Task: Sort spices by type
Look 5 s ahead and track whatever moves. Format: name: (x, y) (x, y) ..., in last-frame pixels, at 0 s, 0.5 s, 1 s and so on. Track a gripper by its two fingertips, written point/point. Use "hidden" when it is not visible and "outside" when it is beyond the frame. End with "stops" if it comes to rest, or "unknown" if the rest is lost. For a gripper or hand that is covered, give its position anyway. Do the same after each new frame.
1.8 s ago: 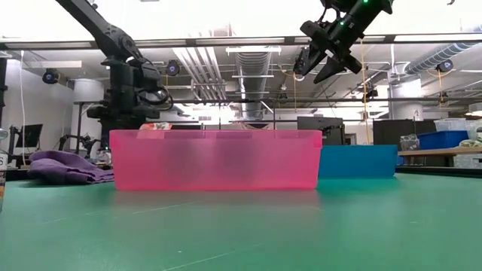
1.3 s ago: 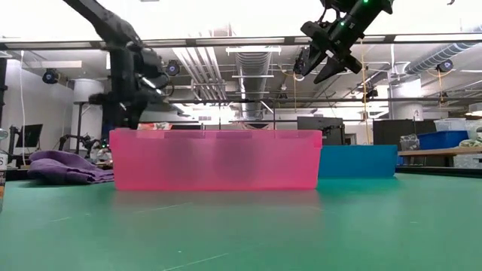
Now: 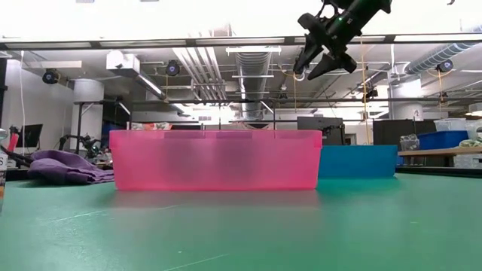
robot's right gripper: (297, 69)/(307, 77) (290, 37)/(301, 51) (288, 5)/(299, 23) (288, 4)/(299, 21) (288, 4)/(299, 21) (288, 4)/(299, 21) (288, 5)/(299, 22) (288, 5)/(299, 22) (288, 5)/(299, 22) (288, 4)/(299, 21) outside

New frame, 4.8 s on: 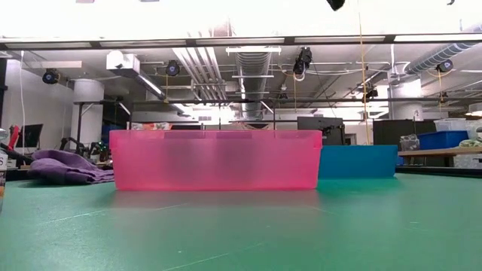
clear spice jar with orange label: (1, 170) (1, 170) (1, 170) (1, 170) (1, 170) (1, 170) (1, 170) (4, 171) (14, 141) (29, 91) (158, 33)
robot's left gripper: outside outside outside (32, 33)/outside (44, 59)/outside (24, 117)/outside (19, 147)/outside (9, 158)/outside (2, 158)/outside (20, 110)/outside (163, 22)/(157, 3)

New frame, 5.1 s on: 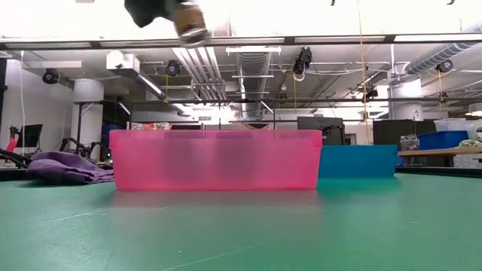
clear spice jar with orange label: (189, 20) (233, 9) hidden hidden hidden hidden hidden hidden hidden hidden hidden
robot's left gripper: (185, 19)/(182, 2) outside outside outside outside outside outside outside outside outside outside
robot's right gripper: outside outside outside/(274, 2) outside outside outside outside outside outside outside outside

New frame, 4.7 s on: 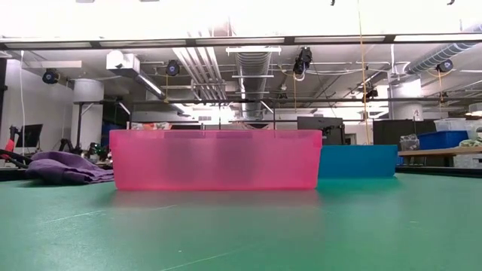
robot's right gripper: outside outside outside outside outside outside/(278, 2) (307, 68)/(317, 71) (301, 129)/(310, 131) (296, 156)/(305, 157) (294, 155)/(305, 156) (294, 146)/(309, 148)

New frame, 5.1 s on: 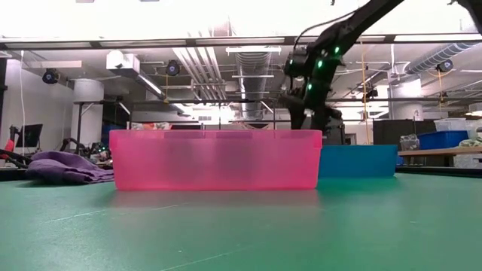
robot's left gripper: outside outside outside outside (115, 4)/outside (131, 52)/(124, 36) (132, 55)/(127, 48) (135, 60)/(130, 54) (136, 64)/(132, 58) (138, 69)/(133, 63) (140, 74)/(135, 69)
robot's right gripper: (294, 137)/(309, 140) (285, 57)/(296, 67) (307, 11)/(305, 22) (349, 9)/(346, 22) (378, 22)/(371, 39) (370, 39)/(369, 53) (368, 42)/(367, 63) stops

